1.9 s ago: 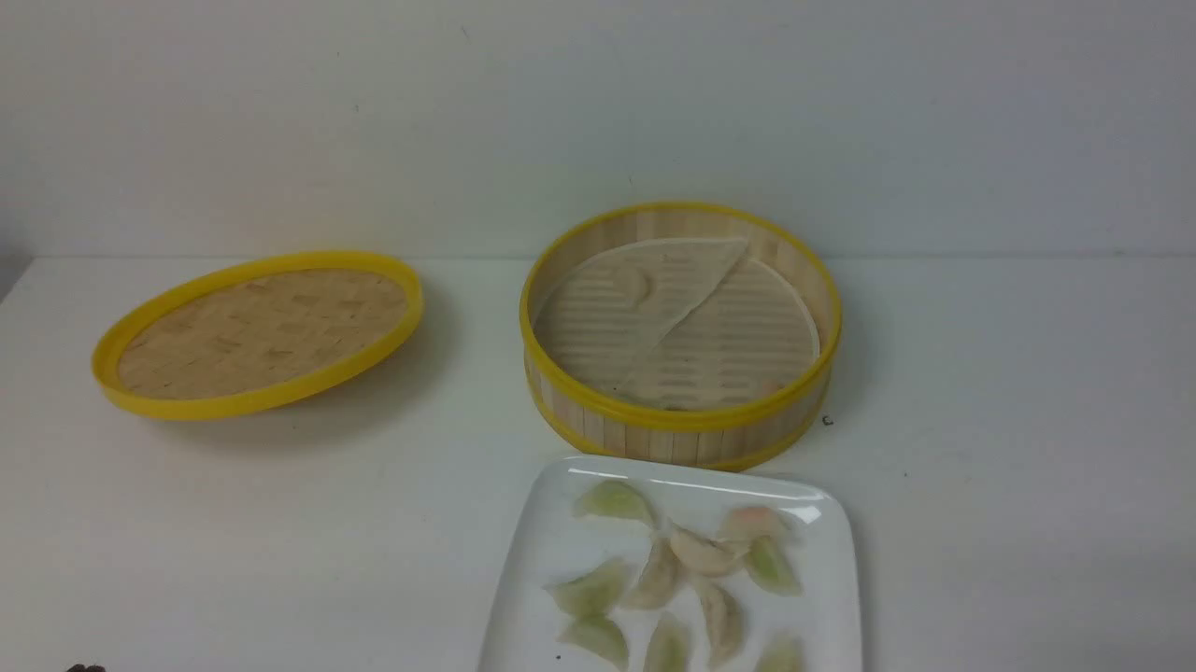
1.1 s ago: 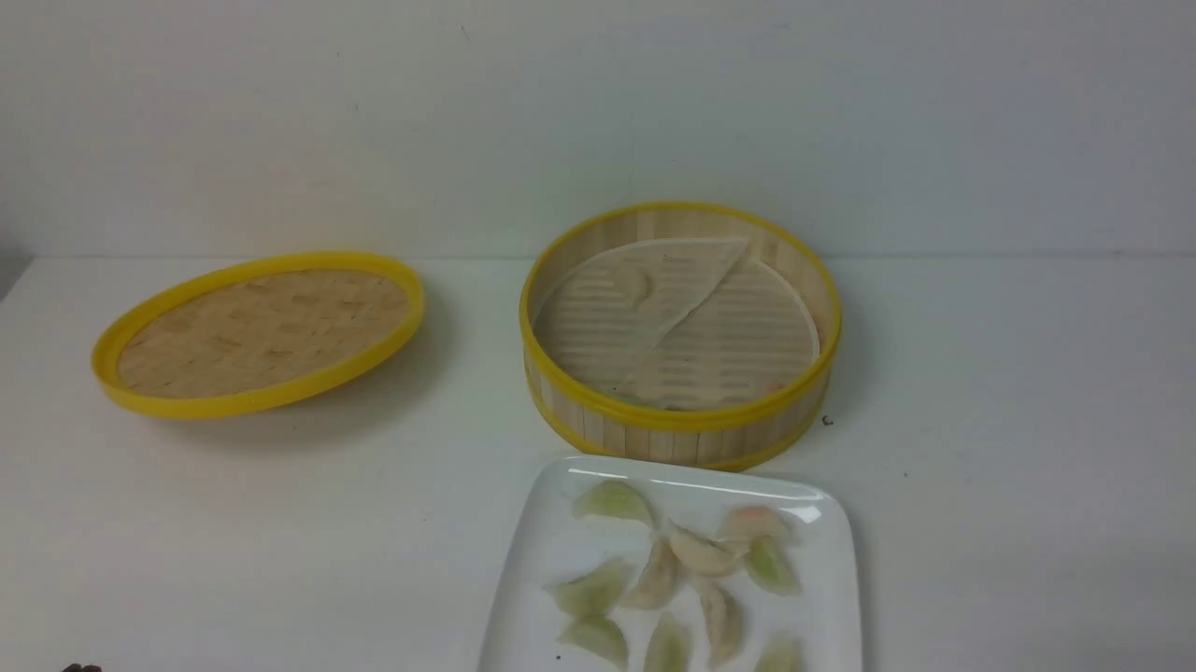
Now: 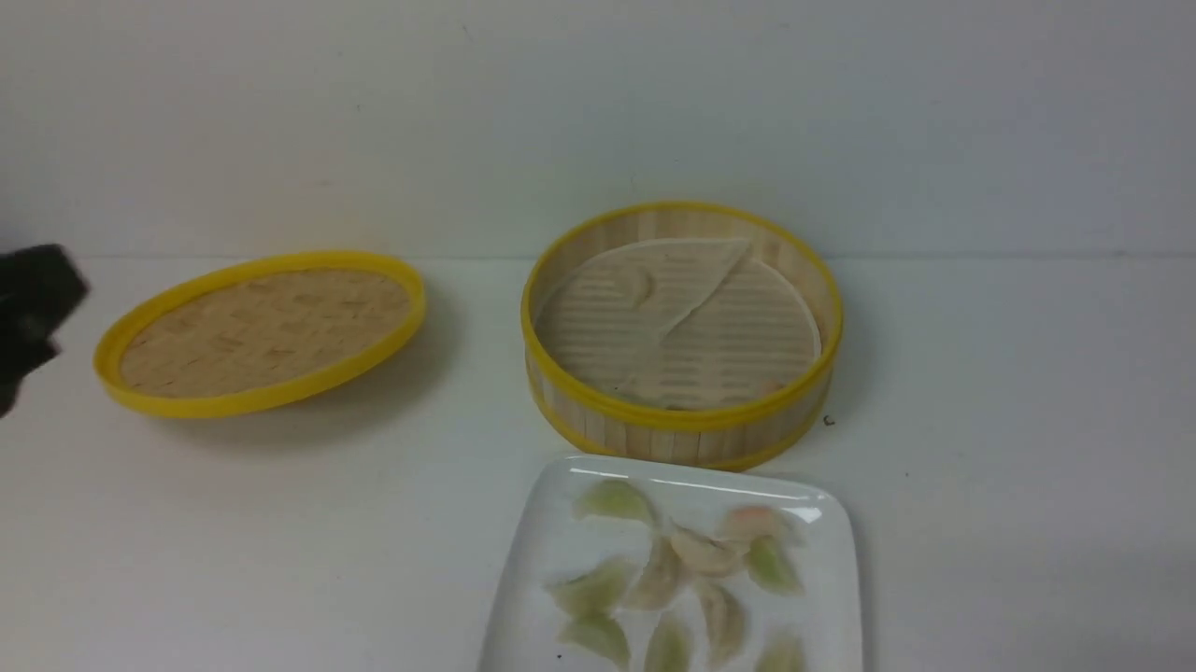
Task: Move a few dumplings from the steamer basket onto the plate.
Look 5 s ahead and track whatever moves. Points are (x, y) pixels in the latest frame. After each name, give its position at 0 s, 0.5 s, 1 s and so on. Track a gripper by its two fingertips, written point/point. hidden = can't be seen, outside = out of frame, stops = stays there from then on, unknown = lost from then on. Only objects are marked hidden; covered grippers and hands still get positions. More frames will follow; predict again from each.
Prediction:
bamboo steamer basket with yellow rim: (680, 334) (680, 334) (680, 334) (680, 334) (680, 334) (680, 334) (680, 334) (680, 334) (680, 334) (674, 334) (642, 334)
green dumpling: (635, 399) (635, 399) (635, 399) (635, 399) (635, 399) (635, 399) (635, 399) (635, 399) (635, 399) (628, 400) (591, 401)
robot's left gripper: (63, 269)/(63, 269) (452, 260)/(452, 260) (626, 205)/(626, 205) (612, 250)/(635, 262) (587, 251)/(626, 279) (609, 257)/(650, 281) (622, 281)/(651, 315) (626, 287)/(626, 287) (641, 244)/(643, 246) (623, 244)/(661, 281) (594, 272)/(620, 292)

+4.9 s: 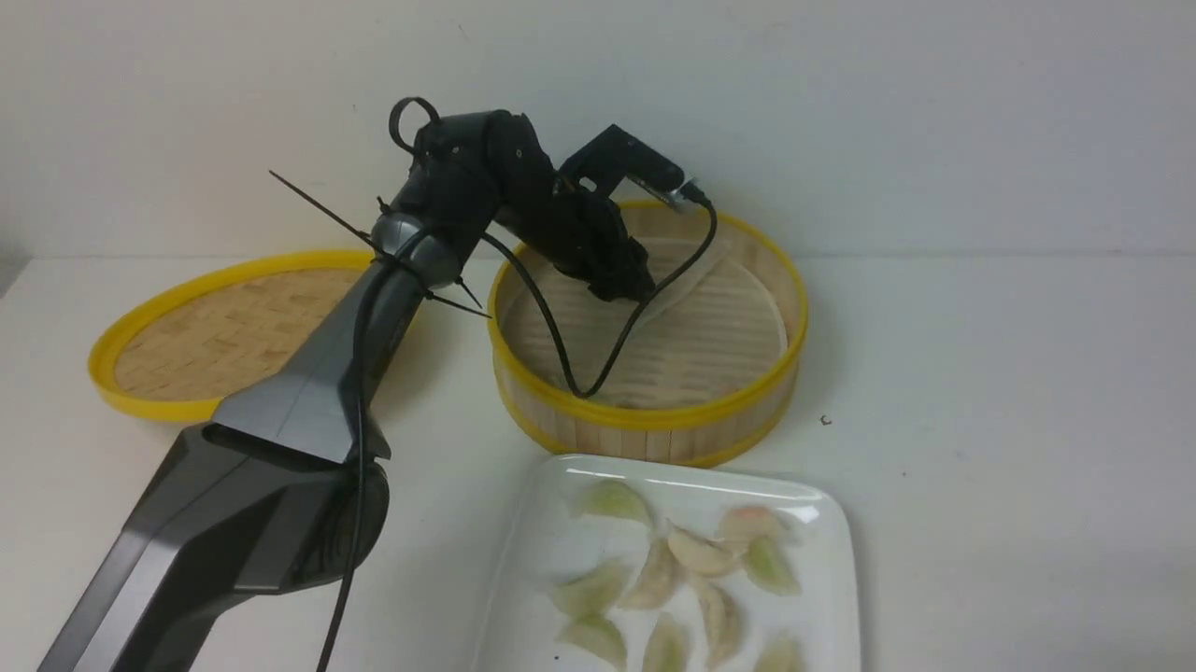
bamboo steamer basket with yellow rim: (648, 334) (617, 336) stops
pale pinkish dumpling: hidden (600, 228) (607, 65) (568, 429) hidden hidden (680, 614) stops
green dumpling: (598, 401) (562, 401) (562, 401) hidden hidden hidden (562, 401) (565, 382) (581, 314) (600, 584) (580, 636)
robot's left gripper: (610, 274)/(635, 294) (590, 200)/(619, 220) (603, 43)/(644, 56) (583, 421)/(622, 445) (674, 569)/(714, 607) (592, 286)/(651, 306) (535, 372)/(593, 397) (536, 397)/(588, 421) (586, 302)/(614, 314) (604, 577)/(634, 602) (628, 533)/(689, 587)

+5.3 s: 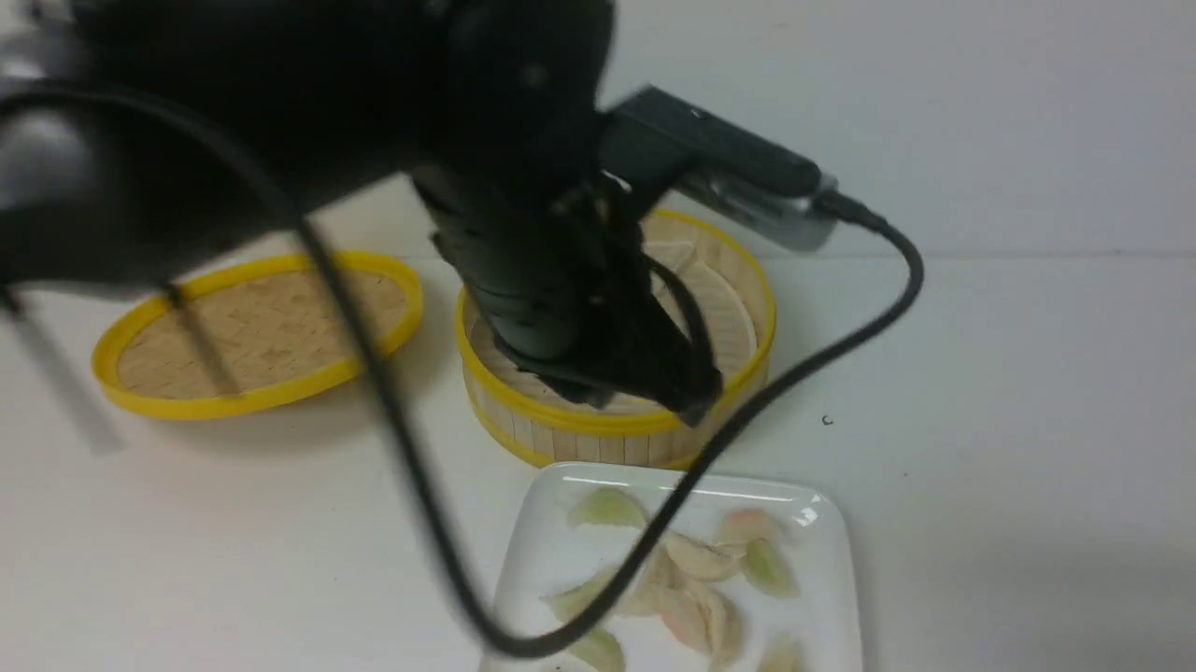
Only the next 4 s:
robot's left gripper: (592, 387)/(595, 389) (407, 440)/(407, 440) (274, 513)/(274, 513) (127, 478)/(127, 478) (66, 653)/(66, 653) outside stops

